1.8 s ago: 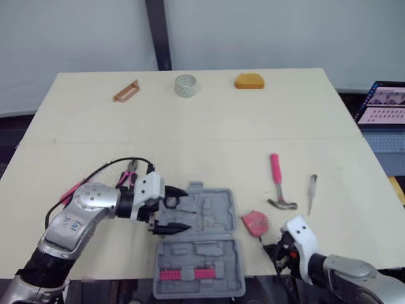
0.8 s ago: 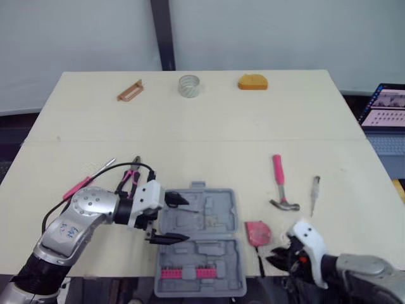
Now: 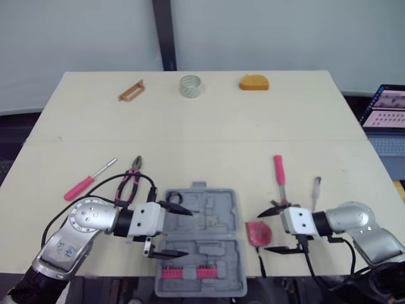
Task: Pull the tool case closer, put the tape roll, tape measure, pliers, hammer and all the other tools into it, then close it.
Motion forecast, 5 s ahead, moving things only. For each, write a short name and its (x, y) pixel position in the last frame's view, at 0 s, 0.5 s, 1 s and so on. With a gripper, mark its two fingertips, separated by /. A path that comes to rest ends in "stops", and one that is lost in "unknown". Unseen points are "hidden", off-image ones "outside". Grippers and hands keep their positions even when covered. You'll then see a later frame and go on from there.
pink tape measure: (258, 233) (258, 233) (259, 232) (256, 197) (241, 200) (227, 203) (221, 202) (219, 200) stops
left gripper: (193, 214)/(189, 253) (194, 213)/(192, 251) (194, 212)/(192, 250) (181, 197)/(187, 231) (178, 196)/(184, 229) (176, 195)/(182, 227) stops
right gripper: (257, 217)/(263, 248) (254, 217)/(260, 247) (254, 220)/(258, 245) (252, 185)/(255, 210) (237, 189)/(240, 212) (223, 193)/(225, 214) (217, 191)/(220, 213) (215, 189)/(218, 212) (215, 189)/(218, 212) (214, 189)/(217, 212) (210, 186)/(214, 219)

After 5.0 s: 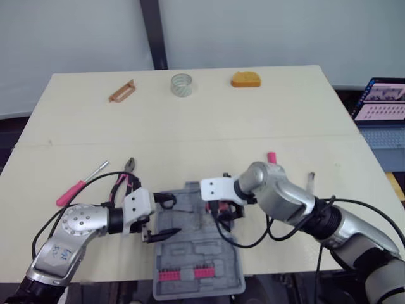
left gripper: (175, 198)/(182, 229) (176, 196)/(183, 227) (175, 195)/(184, 225) (175, 193)/(184, 223) (175, 192)/(184, 222) (175, 193)/(184, 223) (175, 193)/(184, 223) (175, 193)/(184, 223) (175, 193)/(183, 223) (174, 192)/(182, 222) (154, 185)/(166, 212)
right gripper: (210, 186)/(214, 219) (208, 179)/(209, 206) (209, 180)/(208, 201) (211, 189)/(210, 208) (212, 195)/(211, 210) (211, 196)/(211, 205) (211, 194)/(211, 203) (211, 191)/(211, 200) (211, 190)/(211, 199) (210, 191)/(209, 201) (233, 184)/(230, 196)

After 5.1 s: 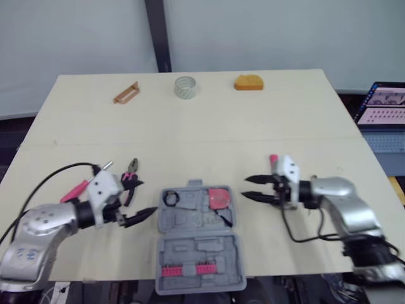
pink and black pliers: (126, 182) (126, 182) (126, 182) (127, 182) (132, 179) (130, 180) (134, 165) (139, 150) (155, 143) (180, 162) (182, 167)
left gripper: (144, 182)/(158, 206) (57, 205)/(84, 215) (22, 212)/(54, 217) (67, 197)/(97, 201) (108, 175)/(132, 181) (119, 183)/(140, 182) (126, 165)/(144, 169) (133, 147)/(149, 157) (153, 136)/(161, 153) (179, 153)/(181, 174) (182, 159)/(184, 180)
right gripper: (244, 179)/(240, 193) (330, 191)/(313, 204) (358, 199)/(337, 208) (304, 180)/(291, 199) (233, 156)/(228, 186) (228, 152)/(224, 183) (225, 147)/(221, 178) (222, 141)/(217, 173) (214, 132)/(209, 163) (197, 148)/(197, 177) (193, 158)/(195, 177)

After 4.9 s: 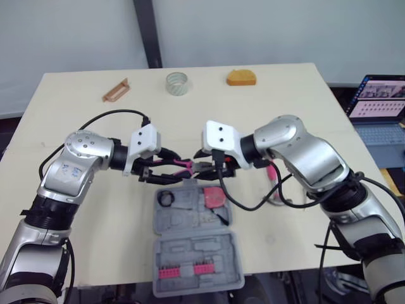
pink and black pliers: (182, 167) (182, 168) (183, 168) (189, 184) (194, 200) (191, 205) (189, 211) (188, 214) (188, 217) stops
left gripper: (182, 159)/(184, 180) (182, 160)/(184, 181) (183, 161)/(184, 181) (158, 190)/(162, 219) (134, 220)/(140, 257) (134, 223)/(141, 261) (134, 227)/(141, 264) (132, 223)/(142, 259) (128, 215)/(140, 246) (128, 217)/(140, 250) (130, 216)/(142, 249)
right gripper: (193, 158)/(194, 177) (195, 161)/(196, 176) (196, 163)/(196, 174) (203, 178)/(203, 189) (209, 194)/(209, 205) (207, 199)/(206, 210) (205, 205)/(204, 215) (203, 208)/(202, 218) (202, 210)/(201, 220) (202, 211)/(201, 221) (198, 210)/(196, 225)

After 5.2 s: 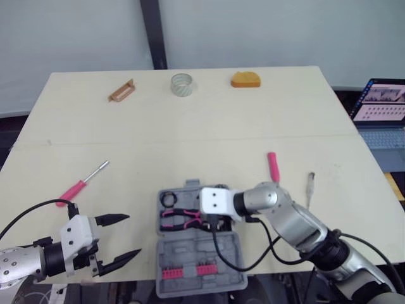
left gripper: (130, 216)/(142, 249) (133, 215)/(145, 247) (133, 213)/(145, 246) (133, 213)/(145, 245) (133, 213)/(145, 245) (129, 211)/(142, 240) (121, 204)/(137, 229) (85, 208)/(106, 225) (66, 213)/(89, 226) (107, 219)/(121, 232) (154, 237)/(155, 240)
right gripper: (197, 209)/(194, 226) (185, 218)/(185, 225) (187, 220)/(185, 226) (186, 222)/(185, 228) (185, 223)/(185, 229) (199, 214)/(197, 224) (235, 192)/(229, 212) (292, 199)/(281, 218) (330, 213)/(316, 230) (299, 216)/(290, 231) (243, 228)/(243, 231)

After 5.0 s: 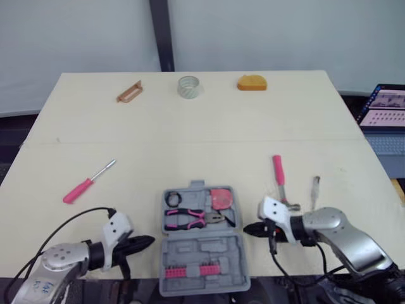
pink tape measure: (221, 199) (221, 198) (222, 195) (221, 189) (220, 183) (221, 180) (220, 179) (216, 181) (213, 181) stops
pink and black pliers: (192, 219) (193, 219) (193, 215) (193, 206) (193, 200) (194, 195) (193, 194) (188, 196) stops
grey tool case: (202, 239) (202, 238) (202, 233) (201, 224) (200, 217) (200, 213) (199, 211) (194, 214) (190, 214) stops
black tape roll: (173, 199) (173, 199) (174, 195) (174, 187) (175, 181) (176, 178) (175, 176) (171, 179) stops
left gripper: (154, 237)/(155, 240) (163, 235)/(164, 237) (168, 229)/(168, 231) (168, 220)/(168, 222) (168, 212)/(169, 214) (169, 207)/(170, 209) (168, 205)/(169, 207) (163, 208)/(164, 210) (159, 208)/(159, 210) stops
right gripper: (243, 228)/(243, 231) (238, 228)/(238, 231) (233, 226)/(233, 229) (232, 218)/(232, 221) (231, 210)/(231, 213) (231, 207)/(231, 210) (229, 206)/(229, 208) (225, 208)/(225, 211) stops

